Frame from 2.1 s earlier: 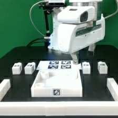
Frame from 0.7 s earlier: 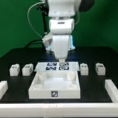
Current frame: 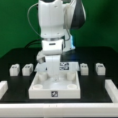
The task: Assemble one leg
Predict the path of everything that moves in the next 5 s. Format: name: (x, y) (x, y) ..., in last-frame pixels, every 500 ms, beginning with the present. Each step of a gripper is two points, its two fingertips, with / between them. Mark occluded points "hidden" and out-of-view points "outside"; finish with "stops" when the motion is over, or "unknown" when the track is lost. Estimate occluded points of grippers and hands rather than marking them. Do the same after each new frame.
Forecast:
white square tabletop: (55, 85) (55, 85) (56, 87) (62, 89) (79, 93) (86, 93) stops
gripper: (55, 81)/(56, 73) (55, 78)/(56, 77) (55, 77)/(55, 77) (61, 81)/(61, 80) (76, 85)/(76, 84) (81, 85)/(81, 85) (81, 86)/(80, 84) (81, 89)/(80, 82) (81, 89)/(79, 81) (90, 73)/(92, 67) (100, 66)/(110, 62)

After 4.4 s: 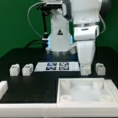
gripper: (86, 75)/(87, 69) (101, 65)/(109, 61) (96, 66)/(112, 63) (93, 67)/(110, 65) (93, 67)/(109, 65) (93, 67)/(109, 65) (93, 64)/(108, 62) (94, 67)/(110, 65) (95, 71)/(111, 69) (100, 70)/(107, 70) (99, 70)/(106, 69)

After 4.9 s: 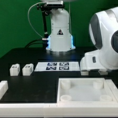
white table leg with tags: (102, 69) (96, 59) (90, 50) (84, 47) (89, 52) (97, 56) (105, 60) (107, 73) (107, 81) (107, 84) (107, 87)
gripper: (100, 70)/(107, 70) (94, 50)/(102, 49) (92, 52)/(100, 51) (78, 44)/(87, 42) (82, 48)/(92, 47) (92, 50)/(103, 48) (98, 53)/(109, 52) (101, 68)/(111, 67) (100, 74)/(111, 73) (101, 77)/(111, 75) (100, 81)/(110, 80)

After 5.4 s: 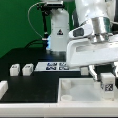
gripper: (101, 82)/(111, 80) (94, 83)/(117, 79) (94, 83)/(117, 79) (95, 81)/outside (97, 80)/outside (96, 84)/(117, 80) (100, 82)/(111, 82) (106, 82)/(112, 84) (108, 80)/(115, 85) (100, 81)/outside (94, 85)/outside

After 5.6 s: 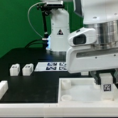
gripper: (100, 85)/(111, 84) (99, 85)/(110, 85) (99, 84)/(110, 85) (105, 83)/(109, 86) (103, 82)/(111, 87) (96, 84)/outside (100, 84)/outside (103, 83)/(114, 85) (106, 82)/(110, 86) (108, 82)/(109, 86) (103, 79)/outside

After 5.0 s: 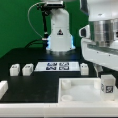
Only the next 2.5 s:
gripper: (103, 79)/outside (97, 82)/outside (99, 84)/outside (103, 83)/(113, 85) (107, 82)/(110, 86) (109, 82)/(107, 86)

